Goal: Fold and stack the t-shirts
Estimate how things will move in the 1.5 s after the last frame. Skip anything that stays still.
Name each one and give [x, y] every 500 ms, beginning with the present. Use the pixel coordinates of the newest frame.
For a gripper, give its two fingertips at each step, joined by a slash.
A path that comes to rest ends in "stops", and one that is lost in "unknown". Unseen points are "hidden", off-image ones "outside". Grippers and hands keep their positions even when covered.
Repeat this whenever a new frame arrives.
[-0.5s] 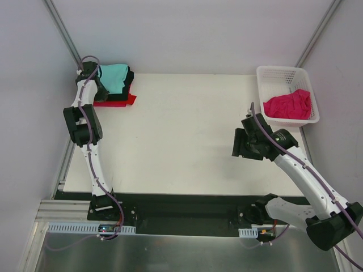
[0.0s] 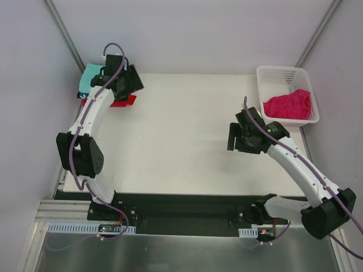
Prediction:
robot's left gripper: [125, 95]/[141, 88] [139, 146]/[158, 142] [140, 152]/[159, 148] [141, 153]/[160, 149]
robot's right gripper: [230, 148]/[246, 151] [227, 142]/[248, 145] [251, 82]/[270, 91] [253, 100]/[270, 107]

